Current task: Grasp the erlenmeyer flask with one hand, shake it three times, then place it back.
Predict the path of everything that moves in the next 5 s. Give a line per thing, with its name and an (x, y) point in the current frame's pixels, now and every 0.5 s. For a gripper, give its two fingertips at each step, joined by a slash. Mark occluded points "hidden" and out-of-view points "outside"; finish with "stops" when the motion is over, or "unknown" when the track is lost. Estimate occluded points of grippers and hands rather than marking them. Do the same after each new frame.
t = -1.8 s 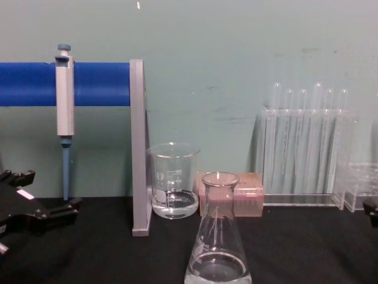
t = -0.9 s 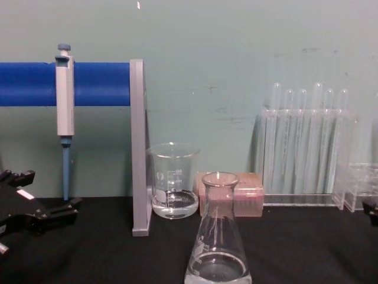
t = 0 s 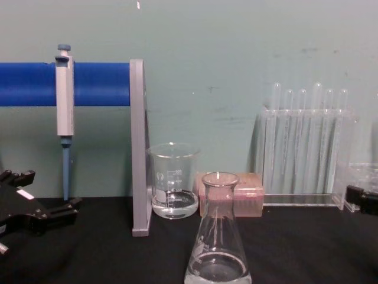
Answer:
robot's right gripper: (352, 192)/outside (320, 199)/(356, 179) (283, 209)/(318, 187) (253, 212)/(288, 189) (223, 207)/(259, 183) (204, 209)/(240, 185) (194, 209)/(230, 186) (187, 207)/(223, 184) (186, 205)/(223, 182) (190, 202)/(217, 185) (196, 199)/(213, 188)

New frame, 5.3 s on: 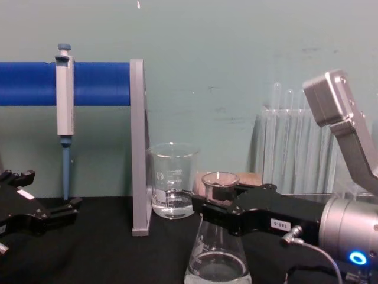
glass erlenmeyer flask: (219, 238) (215, 220) (216, 193) (221, 160) (213, 160) (206, 160) (168, 179) (145, 191) (141, 192) (182, 167) (234, 149)
robot's right gripper: (196, 198)/(213, 188) (197, 188)/(214, 179) (195, 147)/(213, 140) (207, 107)/(226, 101) (211, 105)/(230, 99) (189, 110)/(207, 104) (147, 124)/(166, 116) (107, 137)/(127, 127) (105, 139)/(124, 127) (166, 113)/(184, 106) (221, 102)/(241, 97)

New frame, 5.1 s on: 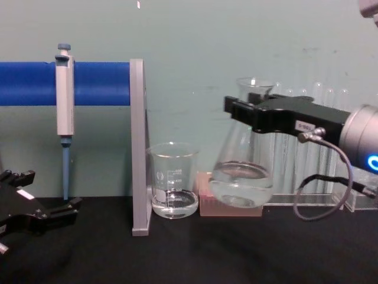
glass erlenmeyer flask: (245, 146) (280, 143) (255, 148) (225, 157) (183, 177) (154, 195) (147, 206) (160, 192) (191, 170) (236, 153) (268, 148)
robot's right gripper: (232, 101)/(252, 96) (268, 100)/(289, 97) (264, 103)/(284, 99) (205, 111)/(224, 105) (156, 123)/(174, 114) (126, 137)/(142, 125) (116, 147)/(130, 133) (123, 140)/(138, 127) (173, 115)/(190, 108) (223, 107)/(242, 102) (260, 103)/(281, 100)

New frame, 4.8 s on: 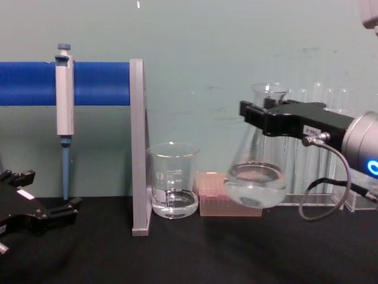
glass erlenmeyer flask: (260, 149) (279, 146) (279, 147) (246, 156) (213, 167) (203, 174) (202, 175) (206, 191) (210, 208) (213, 226) (214, 233)
robot's right gripper: (246, 105)/(266, 102) (269, 103)/(290, 100) (267, 104)/(287, 102) (231, 109)/(250, 105) (193, 120)/(210, 113) (182, 126)/(199, 118) (180, 127)/(197, 118) (183, 142)/(200, 133) (189, 166)/(205, 157) (192, 184)/(208, 175) (193, 192)/(209, 183)

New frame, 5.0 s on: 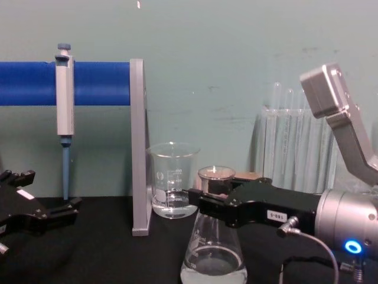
robot's right gripper: (193, 192)/(209, 183) (193, 196)/(209, 186) (193, 195)/(210, 185) (185, 200)/(217, 181) (184, 201)/(219, 180) (190, 198)/(225, 177) (209, 202)/(242, 178) (232, 205)/(262, 178) (250, 183)/(279, 159) (274, 154)/(314, 140) (278, 201)/(320, 187)

